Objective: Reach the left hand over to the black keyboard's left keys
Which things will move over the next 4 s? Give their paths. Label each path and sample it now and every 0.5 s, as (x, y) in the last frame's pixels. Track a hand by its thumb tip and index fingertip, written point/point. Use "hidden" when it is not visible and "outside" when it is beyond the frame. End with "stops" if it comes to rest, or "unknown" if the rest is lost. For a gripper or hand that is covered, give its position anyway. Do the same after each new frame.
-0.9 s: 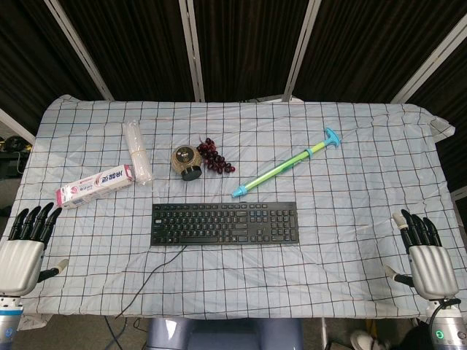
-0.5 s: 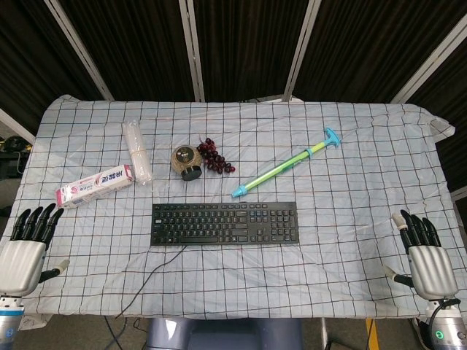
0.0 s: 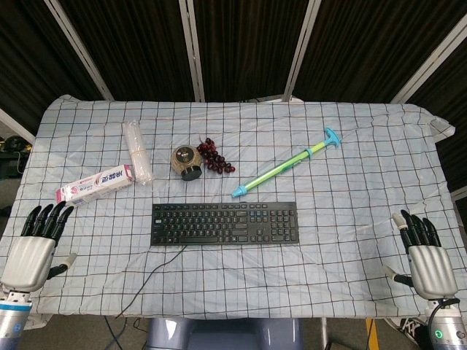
left robot hand: (74, 254)/(72, 207) (109, 246)/(125, 211) (137, 245)/(154, 219) (154, 248)/(171, 229) (163, 250)/(180, 233) stops
right robot hand: (385, 267)/(395, 214) (387, 268)/(398, 214) (388, 264)/(402, 211) (389, 262)/(406, 210) stops

